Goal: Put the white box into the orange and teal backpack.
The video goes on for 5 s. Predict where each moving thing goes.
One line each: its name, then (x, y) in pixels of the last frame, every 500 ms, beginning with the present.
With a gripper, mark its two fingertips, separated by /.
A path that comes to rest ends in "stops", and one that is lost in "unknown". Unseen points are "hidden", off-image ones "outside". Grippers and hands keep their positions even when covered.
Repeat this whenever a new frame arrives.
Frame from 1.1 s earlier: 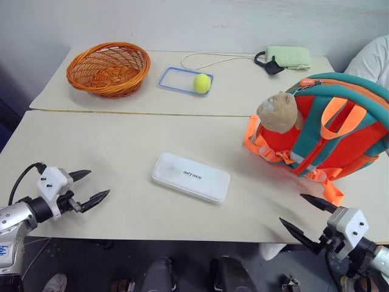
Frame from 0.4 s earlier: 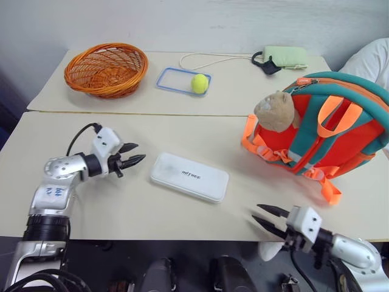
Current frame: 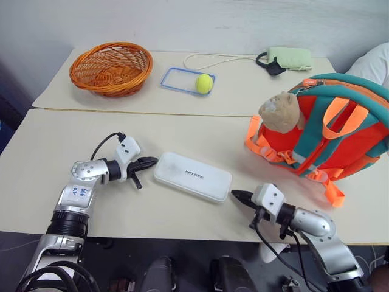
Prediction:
white box: (193, 177) (198, 186) (197, 195) (198, 196) (200, 196) (203, 195) (202, 190) (191, 165) (174, 140) (151, 129) (125, 110)
orange and teal backpack: (327, 126) (327, 126) (327, 126) (329, 127) (332, 129) (333, 129) (333, 129) (331, 128) (328, 125) (299, 128) (259, 138)
beige plush zipper charm: (278, 113) (278, 113) (278, 113) (281, 113) (284, 114) (285, 114) (285, 114) (283, 114) (278, 113) (242, 112) (195, 125)
left gripper: (158, 161)/(157, 159) (160, 182)/(159, 179) (151, 198)/(149, 195) (155, 194)/(150, 193) (171, 187)/(165, 193) (183, 188)/(177, 194) (191, 185)/(185, 189) (181, 166)/(176, 171) (163, 147)/(159, 153) (143, 137)/(141, 142) (119, 119)/(119, 126)
right gripper: (231, 192)/(232, 190) (237, 187)/(238, 184) (244, 192)/(246, 190) (244, 188)/(246, 186) (239, 188)/(241, 186) (240, 188)/(241, 185) (242, 190)/(243, 188) (267, 180)/(282, 172) (291, 164)/(325, 151) (242, 156)/(263, 152) (198, 170)/(208, 166)

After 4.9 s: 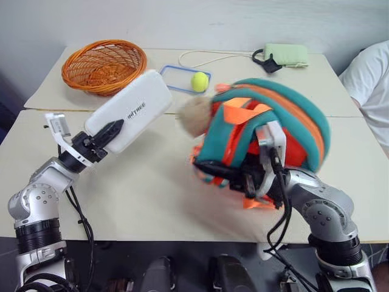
white box: (129, 111) (109, 105) (149, 147) (167, 148) hidden hidden hidden hidden hidden hidden hidden
orange and teal backpack: (264, 134) (242, 153) (245, 155) (246, 153) (247, 152) (242, 151) (238, 150) (238, 147) (231, 144) (237, 142) (240, 142)
beige plush zipper charm: (197, 116) (186, 161) (188, 172) (181, 164) (184, 162) (184, 164) (185, 165) (187, 160) (149, 134) (164, 162) (162, 161)
left gripper: (123, 120)/(123, 126) (101, 118)/(101, 125) (137, 157)/(135, 158) (167, 153)/(165, 147) (225, 140)/(224, 131) (205, 160)/(200, 135) (184, 181)/(175, 143) (185, 165)/(176, 150) (146, 137)/(141, 125) (163, 163)/(158, 155) (157, 169)/(150, 152)
right gripper: (193, 163)/(205, 159) (218, 200)/(222, 194) (215, 198)/(219, 193) (214, 195)/(218, 190) (213, 194)/(217, 190) (212, 188)/(217, 184) (213, 180)/(218, 177) (210, 178)/(215, 175) (208, 175)/(213, 173) (210, 174)/(214, 172) (223, 176)/(238, 166)

